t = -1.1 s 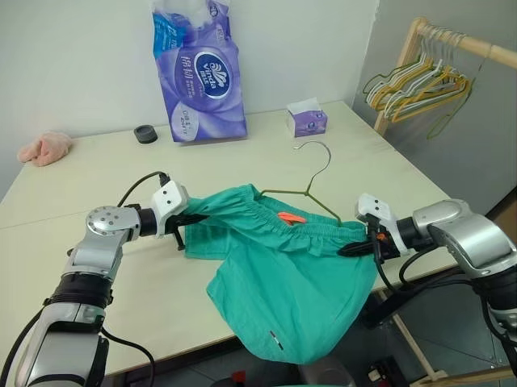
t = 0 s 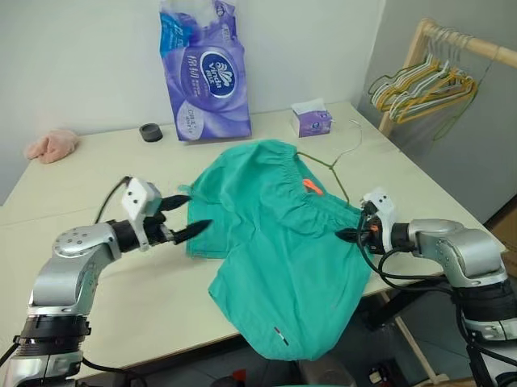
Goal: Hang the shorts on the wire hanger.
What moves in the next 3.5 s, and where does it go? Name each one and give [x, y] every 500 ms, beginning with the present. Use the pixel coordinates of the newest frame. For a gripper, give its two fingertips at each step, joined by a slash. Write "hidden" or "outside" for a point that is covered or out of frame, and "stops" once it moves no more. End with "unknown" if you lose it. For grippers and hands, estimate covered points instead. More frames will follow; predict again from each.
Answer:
green shorts: [277, 246] [367, 236] [452, 218] [480, 204] [484, 202] [483, 200] [480, 206] [475, 202]
olive green wire hanger: [320, 184] [426, 197] hidden hidden hidden hidden hidden hidden
left gripper: [192, 198]/[213, 221] [284, 192]/[295, 228] [336, 183]/[347, 223] [364, 171]/[376, 216] [380, 166]/[388, 215] [397, 158]/[398, 209] [407, 160]/[405, 213] [405, 161]/[402, 214]
right gripper: [334, 234]/[337, 232] [427, 247]/[429, 245] outside outside outside outside outside outside

